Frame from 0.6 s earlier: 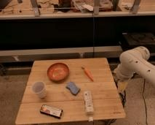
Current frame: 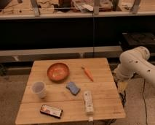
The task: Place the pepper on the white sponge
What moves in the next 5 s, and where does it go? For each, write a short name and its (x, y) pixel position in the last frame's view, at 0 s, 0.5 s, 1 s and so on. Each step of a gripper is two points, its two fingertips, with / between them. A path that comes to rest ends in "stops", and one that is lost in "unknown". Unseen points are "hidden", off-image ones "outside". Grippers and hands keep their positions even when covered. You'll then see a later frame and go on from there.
robot's right gripper: (120, 89)/(115, 72) (120, 89)/(115, 72) (119, 89)/(115, 72) (116, 87)/(112, 70) (113, 85)/(109, 68) (111, 83)/(106, 66) (109, 82)/(105, 65) (108, 81)/(103, 64) (106, 79)/(100, 63) (104, 78)/(98, 62) (103, 77)/(96, 62)

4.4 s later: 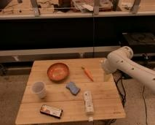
robot's right gripper: (104, 78)/(98, 62) (103, 77)/(97, 62) (102, 77)/(95, 62) (100, 76)/(93, 62) (99, 76)/(91, 62) (97, 76)/(89, 62) (96, 76)/(88, 63) (95, 75)/(86, 63) (94, 76)/(85, 64) (93, 76)/(84, 64) (92, 76)/(84, 65)

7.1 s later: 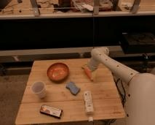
orange pepper: (88, 74) (88, 74) (88, 74) (88, 74) (88, 74) (88, 74) (87, 74) (84, 74) stops
robot's right gripper: (91, 77)/(83, 66) (90, 77)/(84, 65) (90, 78)/(86, 66) (90, 78)/(87, 66) (90, 79)/(88, 67) (90, 79)/(88, 67) (90, 78)/(88, 68) (89, 77)/(88, 71) (88, 78)/(87, 69) (88, 77)/(87, 71) (87, 76)/(87, 72)

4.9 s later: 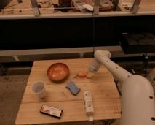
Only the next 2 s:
orange pepper: (83, 75) (84, 75) (82, 75) (80, 75) (77, 77)
robot's right gripper: (87, 76)/(87, 72) (88, 75)/(87, 71) (85, 75)/(85, 72) (84, 76)/(84, 72) (82, 77)/(81, 73)

